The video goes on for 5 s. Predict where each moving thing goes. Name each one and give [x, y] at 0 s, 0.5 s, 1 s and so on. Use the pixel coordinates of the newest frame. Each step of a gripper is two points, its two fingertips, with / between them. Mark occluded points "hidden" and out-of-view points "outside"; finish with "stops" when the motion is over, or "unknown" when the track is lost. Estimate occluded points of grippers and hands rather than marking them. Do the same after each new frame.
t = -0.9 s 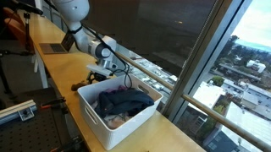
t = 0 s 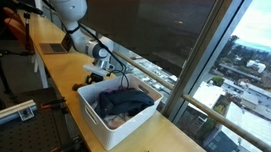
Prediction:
brown plush animal: [86, 87] [92, 84] [106, 65] [123, 58] [124, 68] [118, 86] [115, 90] stops
gripper: [94, 92]/[92, 91] [97, 88]/[97, 88] [111, 65]/[111, 65] [132, 51]/[132, 51] [131, 61]/[131, 61] [134, 65]/[127, 64] [138, 54]/[123, 52] [119, 55]/[105, 53] [112, 64]/[98, 62] [115, 74]/[103, 72] [112, 80]/[100, 77]

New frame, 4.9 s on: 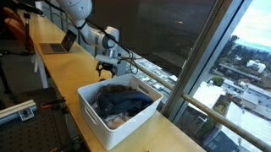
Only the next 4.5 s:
red plush radish with green leaves: [102, 82] [102, 82] [114, 78] [125, 73] [137, 68] [133, 76] [134, 82] [139, 86] [144, 89] [144, 90]
gripper: [112, 79]/[100, 76] [110, 85]/[101, 82] [107, 82]/[104, 81] [121, 65]/[119, 64] [144, 62]/[142, 62] [140, 72]/[137, 71] [142, 75]/[133, 72] [150, 66]/[136, 61] [150, 63]/[135, 58] [150, 63]/[135, 58]

